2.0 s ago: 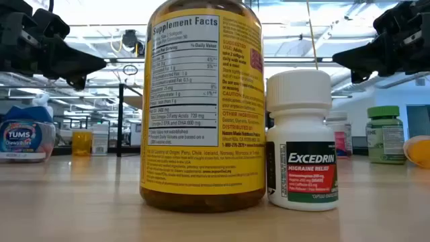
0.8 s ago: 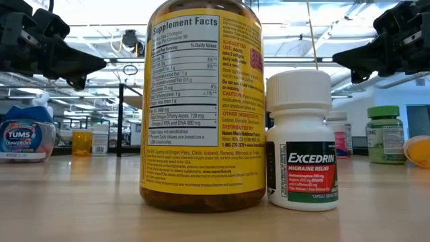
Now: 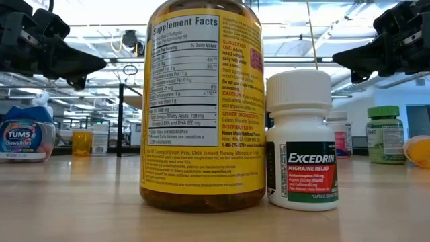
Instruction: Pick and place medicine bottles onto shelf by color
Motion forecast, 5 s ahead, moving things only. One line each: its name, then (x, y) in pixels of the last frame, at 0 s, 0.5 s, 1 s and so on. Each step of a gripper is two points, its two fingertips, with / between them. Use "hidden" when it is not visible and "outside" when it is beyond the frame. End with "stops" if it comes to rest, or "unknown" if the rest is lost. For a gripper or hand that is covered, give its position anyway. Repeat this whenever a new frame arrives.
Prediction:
robot's left gripper: (105, 65)/(103, 63) (105, 65)/(104, 63) (107, 59)/(105, 57) (113, 44)/(112, 43) (94, 74)/(96, 74) (108, 77)/(109, 76) (111, 76)/(113, 76) (114, 81)/(118, 78) (115, 73)/(119, 69) (116, 70)/(119, 65) (117, 78)/(120, 72)
robot's right gripper: (336, 68)/(336, 68) (326, 52)/(326, 52) (318, 67)/(318, 67) (311, 67)/(311, 67) (314, 83)/(327, 84) (324, 108)/(340, 107) (322, 112)/(336, 113) (326, 111)/(341, 110) (329, 118)/(340, 116) (327, 113)/(335, 112) (317, 78)/(319, 78)

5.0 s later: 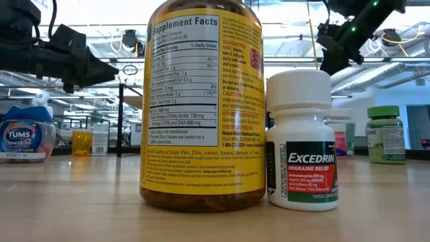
clear bottle with green and red label: (341, 133) (344, 133) (344, 133) (345, 133) (345, 133) (334, 115) (302, 74) (272, 56) (257, 67) (256, 76) (257, 80)
robot's right gripper: (317, 78)/(319, 78) (321, 83)/(327, 84) (326, 101)/(338, 102) (333, 121)/(347, 120) (333, 119)/(342, 118) (325, 102)/(334, 102) (294, 52)/(303, 55) (260, 43)/(268, 46) (248, 53)/(255, 56) (249, 64)/(256, 66) (250, 71)/(258, 72)

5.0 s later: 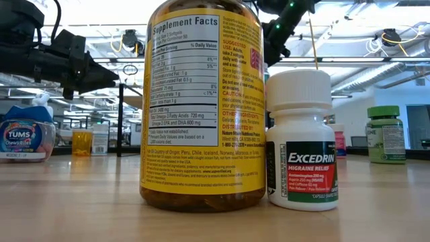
robot's left gripper: (117, 84)/(120, 78) (116, 85)/(120, 80) (116, 88)/(119, 83) (116, 93)/(118, 88) (118, 73)/(118, 65) (126, 74)/(126, 67) (155, 69)/(156, 64) (165, 79)/(166, 77) (161, 72)/(159, 69) stops
robot's right gripper: (250, 71)/(258, 72) (246, 68)/(256, 69) (245, 55)/(254, 56) (252, 49)/(259, 52) (255, 55)/(258, 67) (287, 50)/(293, 61) (317, 66)/(326, 71) (361, 82)/(368, 89) (369, 82)/(374, 87) (379, 110)/(390, 112) (382, 112)/(386, 113)

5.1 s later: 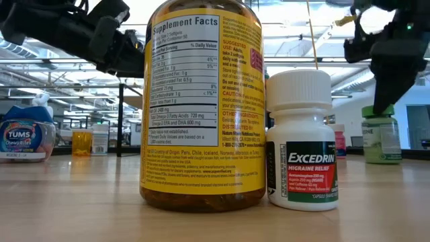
green caffeine bottle: (381, 134) (304, 52) (262, 39) (252, 32) (248, 30) (247, 33) (249, 43) (252, 56) (257, 78) (259, 81) (261, 82)
robot's left gripper: (160, 76)/(162, 71) (197, 52)/(198, 37) (246, 59)/(246, 44) (248, 61)/(246, 52) (242, 53)/(250, 52) (244, 48)/(252, 47) (236, 57)/(248, 55) (198, 73)/(211, 75) (195, 75)/(207, 78) (195, 75)/(207, 78) (193, 72)/(206, 75)
robot's right gripper: (379, 110)/(380, 112) (314, 29)/(304, 41) (269, 15)/(256, 20) (268, 14)/(254, 20) (256, 7)/(255, 24) (246, 7)/(247, 23) (248, 22)/(251, 31) (252, 48)/(256, 52) (255, 76)/(259, 78) stops

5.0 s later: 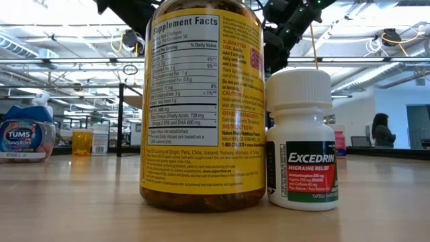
large yellow fish oil bottle: (204, 91) (204, 91) (204, 91) (204, 91) (204, 91) (204, 91) (204, 91) (204, 91) (225, 89) (246, 45) (245, 18)
white Excedrin bottle: (301, 141) (301, 141) (301, 141) (301, 141) (301, 141) (301, 141) (301, 141) (301, 141) (334, 141) (359, 141) (361, 141)
robot's left gripper: (193, 72)/(206, 75) (193, 68)/(206, 72) (186, 56)/(197, 60) (175, 42)/(167, 28) (175, 47)/(143, 23) (176, 58)/(162, 51) (164, 58)/(134, 43) (165, 70)/(136, 48) (146, 70)/(89, 22) (202, 81)/(169, 48) (251, 25)/outside
robot's right gripper: (254, 75)/(259, 80) (263, 45)/(266, 56) (281, 24)/(277, 44) outside/(253, 4) outside/(230, 24) (217, 33)/(224, 38) outside outside outside outside outside

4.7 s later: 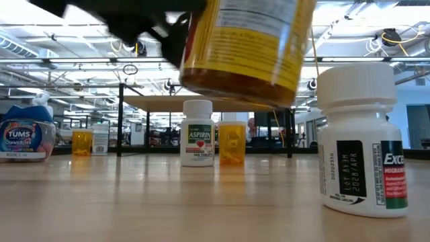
large yellow fish oil bottle: (250, 17) (242, 19) (233, 21) (225, 24) (249, 42) (242, 57) (243, 52) (246, 49) (256, 53) (262, 61) (261, 69)
robot's left gripper: (238, 51)/outside (247, 15)/outside (236, 18)/outside (242, 29)/outside (252, 51)/(240, 14) (233, 64)/(249, 57) (237, 50)/(254, 46) (238, 55)/(257, 50) (212, 37)/(231, 30) (197, 49)/(214, 48) (194, 54)/(211, 53)
robot's right gripper: outside outside outside outside outside outside/(264, 17) (248, 1)/(254, 28) (245, 9)/(249, 23) (253, 10)/(256, 18) (254, 40)/(257, 46) (255, 49)/(257, 55)

